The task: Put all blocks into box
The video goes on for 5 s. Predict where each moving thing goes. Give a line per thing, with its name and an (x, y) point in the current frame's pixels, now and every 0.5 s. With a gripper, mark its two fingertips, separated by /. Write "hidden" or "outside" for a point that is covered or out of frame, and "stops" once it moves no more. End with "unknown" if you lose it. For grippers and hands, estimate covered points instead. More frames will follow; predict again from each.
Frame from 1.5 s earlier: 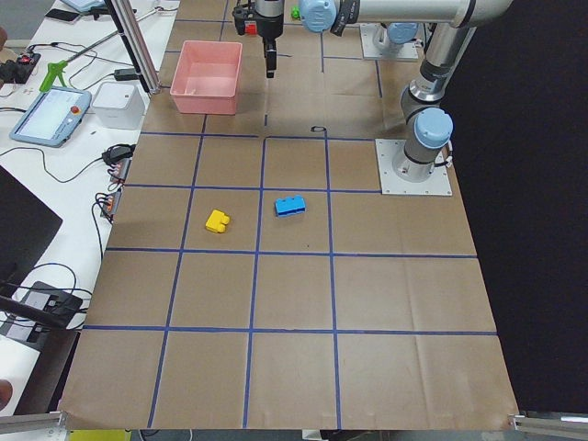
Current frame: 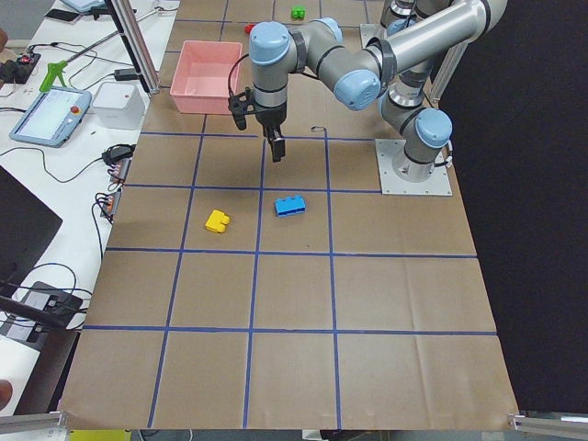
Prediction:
blue block: (290, 206) (290, 206) (290, 206) (290, 206) (290, 206) (290, 206) (290, 207) (279, 191) (265, 172) (252, 154) (226, 98)
robot's left gripper: (277, 162)/(268, 139) (286, 177)/(273, 156) (285, 198)/(274, 177) (284, 211)/(274, 191) (287, 213)/(278, 194) (288, 213)/(281, 195) (289, 213)/(284, 199) (287, 213)/(282, 200) (275, 197)/(269, 182) (245, 157)/(243, 142) (210, 102)/(214, 88)
robot's right gripper: outside outside outside outside outside outside outside (298, 8)/outside (297, 14)/(296, 4) (297, 18)/(296, 8) (297, 19)/(296, 9)

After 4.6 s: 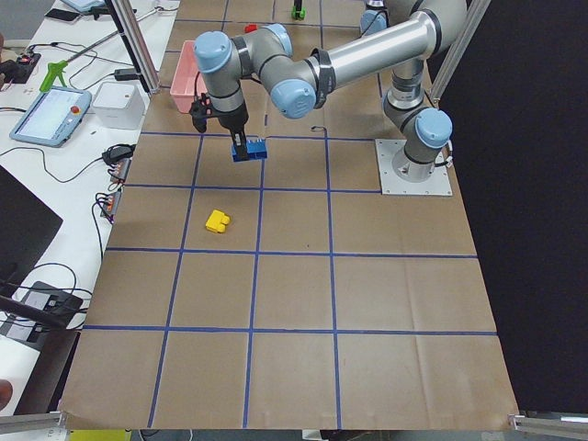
blue block: (249, 150) (220, 84) (208, 66) (207, 75) (207, 82) (209, 90) (210, 93) (210, 93) hidden hidden hidden
green block: (298, 13) hidden hidden (295, 4) hidden hidden hidden hidden hidden (206, 50) (203, 62)
robot's left gripper: (236, 145)/(235, 130) (207, 90)/(210, 77) (203, 62)/(206, 49) (201, 79)/(204, 67) (201, 70)/(205, 52) (211, 55)/(215, 37) (232, 92)/(236, 72) (234, 144)/(232, 121) (227, 185)/(217, 164) (225, 201)/(204, 185) (220, 220)/(195, 209)
robot's right gripper: (297, 19)/(296, 9) (298, 19)/(296, 9) (298, 19)/(297, 11) (296, 14)/(295, 7) outside outside (256, 6)/outside (236, 31)/(234, 25) (215, 50)/(214, 46) (207, 54)/(206, 49) (206, 50)/(205, 43)

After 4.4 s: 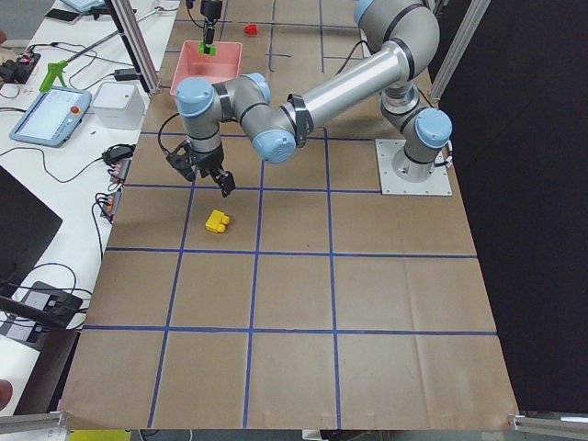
yellow block: (217, 221) (217, 221) (217, 221) (217, 222) (217, 222) (218, 223) (210, 199) (199, 156) (196, 109) (200, 95) (204, 90)
green block: (207, 49) (203, 61) (200, 73) stops
robot's left gripper: (226, 198)/(205, 181) (220, 219)/(195, 208) (223, 225)/(199, 215) (232, 226)/(209, 217) (234, 227)/(212, 218) (230, 226)/(215, 220) (222, 215)/(208, 207) (210, 173)/(198, 162) (207, 116)/(200, 104) (212, 80)/(208, 68) (211, 84)/(206, 73)
robot's right gripper: (207, 54)/(206, 50) (206, 51)/(205, 44) (220, 25)/(220, 17) (237, 14)/(238, 4) (251, 27)/(253, 17) (255, 29)/(257, 19) (252, 33)/(255, 23) (252, 35)/(254, 29) (250, 32)/(250, 28) (237, 15)/(236, 11) (228, 9)/(227, 5)

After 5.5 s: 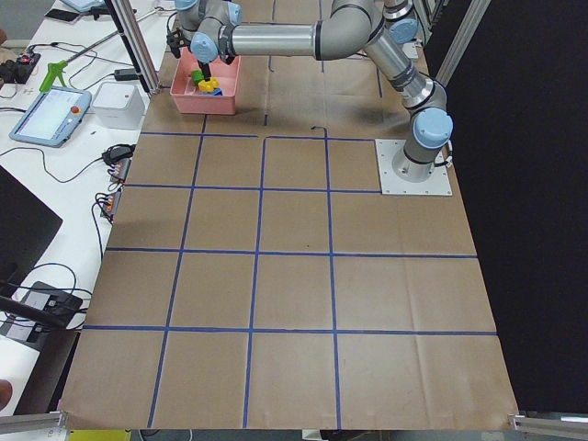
robot's left gripper: (207, 79)/(200, 62) (212, 76)/(208, 56) (245, 82)/(244, 66) (258, 69)/(262, 51) (260, 62)/(264, 43) (259, 69)/(264, 50) (258, 73)/(263, 53) stops
robot's right gripper: (227, 19)/(226, 14) (221, 44)/(222, 40) (210, 60)/(212, 57) (219, 58)/(224, 49) (233, 45)/(237, 34) (256, 20)/(257, 6) outside outside outside stops

